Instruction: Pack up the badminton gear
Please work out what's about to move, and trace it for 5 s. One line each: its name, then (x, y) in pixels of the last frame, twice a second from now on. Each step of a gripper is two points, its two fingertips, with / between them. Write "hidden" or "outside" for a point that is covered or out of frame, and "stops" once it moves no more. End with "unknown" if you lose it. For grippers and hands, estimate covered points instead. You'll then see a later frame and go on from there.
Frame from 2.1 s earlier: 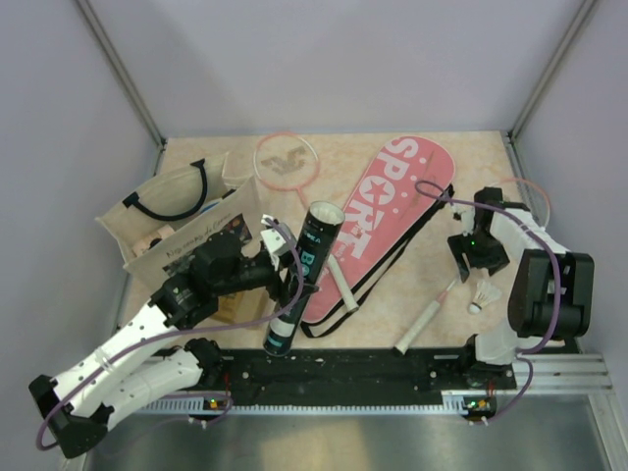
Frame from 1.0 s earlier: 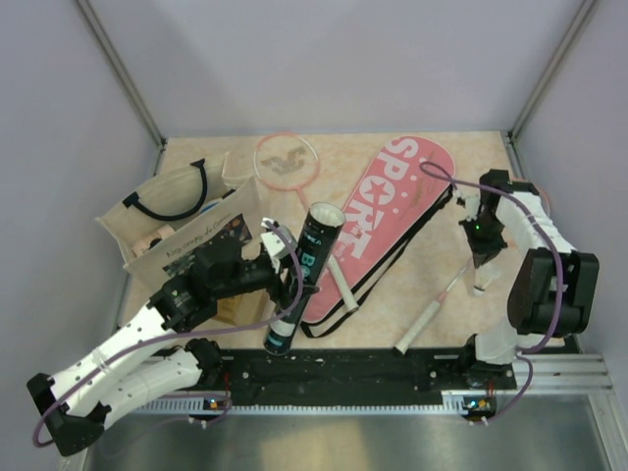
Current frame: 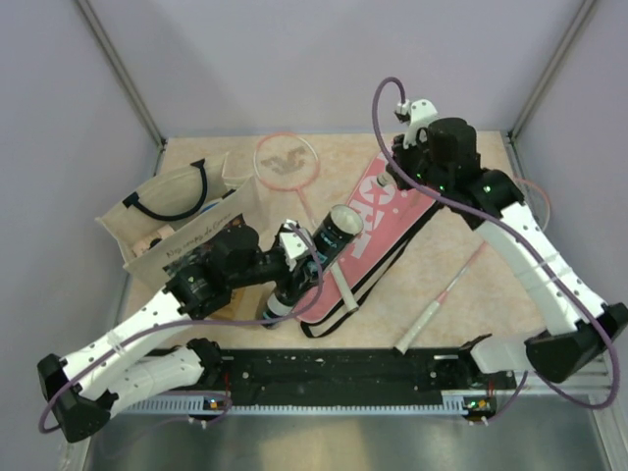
black shuttlecock tube: (312, 266) (318, 249) (315, 249) (313, 249) (315, 250) (315, 253) (317, 256) (315, 259) stops
white feather shuttlecock: (391, 176) (408, 169) (371, 201) (364, 206) (364, 208) (365, 213) (362, 216) (358, 218) stops
robot's left gripper: (311, 253)/(322, 280) (317, 237)/(329, 264) (319, 234)/(330, 262) (319, 238)/(329, 265) (320, 238)/(330, 266) (322, 242)/(330, 271) (322, 246)/(329, 274) (320, 248)/(328, 276) stops
robot's right gripper: (388, 166)/(388, 166) (413, 171)/(413, 171) (376, 202)/(376, 202) (360, 214)/(360, 214) (357, 214)/(357, 214) (357, 223)/(358, 223) (349, 229)/(349, 229) (348, 228)/(348, 228) (346, 232)/(346, 232) stops

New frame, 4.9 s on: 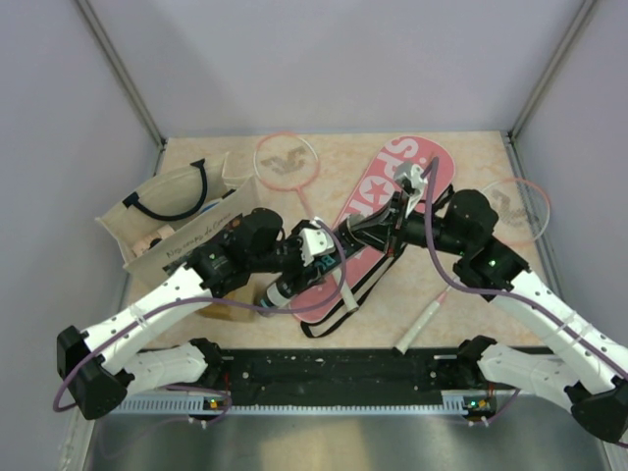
black shuttlecock tube: (314, 264) (321, 257) (325, 254) (328, 251) (329, 249) (326, 251) (325, 257) (325, 260) (325, 248) (301, 232) (248, 235)
white feather shuttlecock: (355, 223) (365, 219) (369, 218) (369, 217) (368, 216) (367, 217) (366, 227) (367, 233) (359, 214) (316, 195) (238, 209)
robot's left gripper: (319, 252)/(326, 279) (329, 244)/(336, 273) (331, 242)/(338, 271) (332, 238)/(339, 268) (332, 237)/(339, 267) (330, 239)/(338, 269) (329, 245)/(335, 274) (328, 249)/(333, 278) (329, 233)/(339, 262) (298, 215)/(316, 241) (246, 220)/(270, 247)
robot's right gripper: (344, 233)/(344, 232) (357, 226)/(360, 221) (363, 228)/(370, 219) (371, 234)/(379, 220) (378, 217)/(387, 203) (363, 214)/(374, 202) (355, 230)/(369, 215) (354, 235)/(369, 221) (371, 220)/(390, 203) (377, 213)/(397, 206) (342, 235)/(353, 236)

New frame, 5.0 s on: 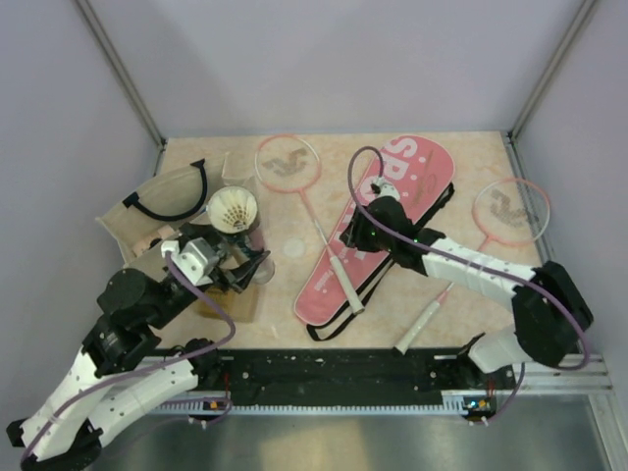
black shuttlecock tube: (244, 235) (232, 244) (227, 250) (230, 253) (246, 250) (278, 247) (304, 244) (309, 246) stops
white feather shuttlecock: (233, 210) (215, 224) (207, 231) (213, 233) (243, 227) (296, 217) hidden hidden hidden hidden hidden
translucent round tube lid: (293, 247) (294, 247) (296, 245) (301, 234) (312, 209) (349, 192) (360, 202) (356, 217) stops
robot's left gripper: (245, 220)/(269, 248) (230, 234)/(254, 262) (227, 238)/(251, 267) (228, 238)/(251, 267) (237, 236)/(260, 264) (273, 236)/(291, 263) (305, 234)/(319, 260) stops
robot's right gripper: (341, 237)/(351, 238) (301, 242)/(310, 244) (296, 243)/(303, 244) (301, 244)/(301, 244) (307, 226)/(307, 226) (370, 182)/(370, 182) (372, 193)/(372, 193) (365, 213)/(365, 213) (364, 220)/(374, 214) (358, 220)/(372, 214) (351, 224)/(366, 218)

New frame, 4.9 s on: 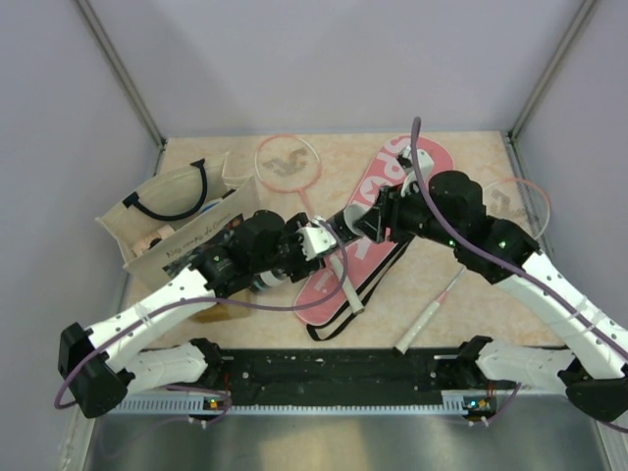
black shuttlecock tube: (310, 248) (306, 248) (323, 226) (335, 222) (340, 225) (356, 214) (415, 201) (452, 218) (453, 225) (447, 223) (446, 223)
translucent round tube lid: (357, 219) (354, 216) (338, 167) (324, 145) (326, 139) (350, 119) (439, 113) hidden hidden hidden hidden
robot's left gripper: (310, 236)/(320, 263) (308, 235)/(319, 261) (320, 211)/(338, 234) (341, 205)/(353, 227) (345, 212)/(356, 234) (330, 212)/(348, 241) (311, 224)/(334, 253) (285, 225)/(315, 247) (282, 230)/(311, 254) (268, 226)/(301, 245) (250, 219)/(287, 231)
robot's right gripper: (353, 224)/(368, 219) (351, 219)/(368, 213) (400, 213)/(426, 195) (347, 253)/(362, 226) (334, 263)/(341, 243) (343, 249)/(354, 234) (392, 209)/(412, 212) (443, 223)/(460, 237) (441, 223)/(457, 238) (441, 205)/(462, 220) (373, 216)/(396, 220)

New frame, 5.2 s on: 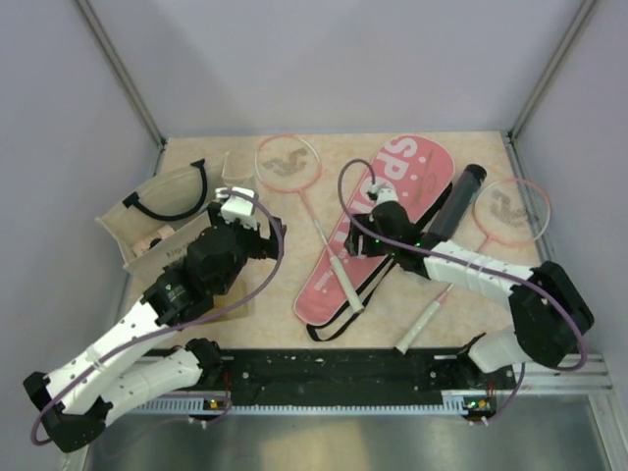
pink badminton racket: (313, 216) (314, 216) (322, 214) (336, 223) (341, 228) (336, 229) (329, 222) (332, 212) (341, 200) (347, 200) (350, 208)
robot's left gripper: (246, 216)/(284, 226) (250, 220)/(285, 225) (265, 229)/(296, 230) (294, 232)/(322, 232) (318, 231)/(343, 226) (324, 227)/(341, 221) (332, 227)/(332, 227) (335, 220)/(335, 220) (347, 212)/(347, 212) (351, 217)/(351, 217) (356, 227)/(356, 227)
robot's right gripper: (346, 244)/(367, 242) (334, 269)/(350, 263) (343, 262)/(350, 260) (358, 269)/(364, 268) (365, 276)/(371, 275) (362, 277)/(368, 276) (355, 280)/(368, 278) (352, 272)/(367, 268) (343, 264)/(352, 261) (349, 241)/(361, 239) (356, 206)/(366, 207)

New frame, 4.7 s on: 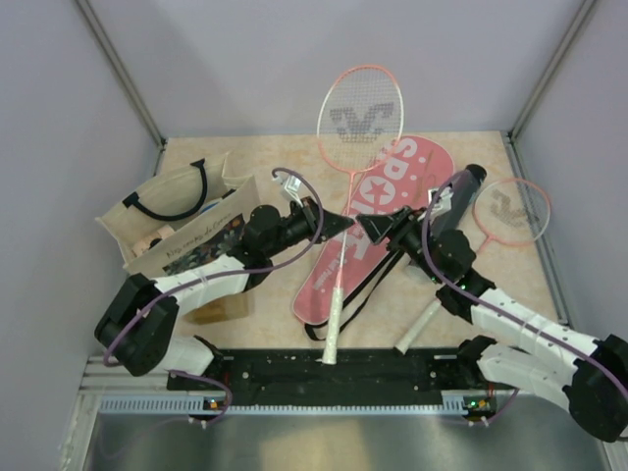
pink badminton racket: (349, 202) (351, 214) (353, 217) (380, 215) (401, 222) (403, 232) (402, 243) (403, 248) (406, 255) (409, 261) (411, 266)
pink SPORT racket cover: (378, 222) (378, 222) (378, 222) (378, 222) (378, 222) (378, 222) (365, 217) (346, 211) stops
robot's left gripper: (353, 220)/(353, 220) (355, 232)/(355, 232) (352, 237)/(354, 237) (321, 237)/(337, 242) (307, 251)/(322, 254) (309, 266)/(321, 268) (308, 263)/(308, 263) (282, 258)/(286, 257) (309, 248)/(323, 253) (321, 266)/(333, 275) (323, 277)/(325, 279)
robot's right gripper: (359, 215)/(372, 215) (354, 203)/(359, 204) (352, 200)/(352, 200) (378, 198)/(378, 198) (401, 207)/(402, 207) (400, 218)/(400, 218) (400, 223)/(400, 224) (401, 231)/(401, 231) (405, 238)/(405, 238) (409, 246)/(409, 246) (409, 246)/(410, 246)

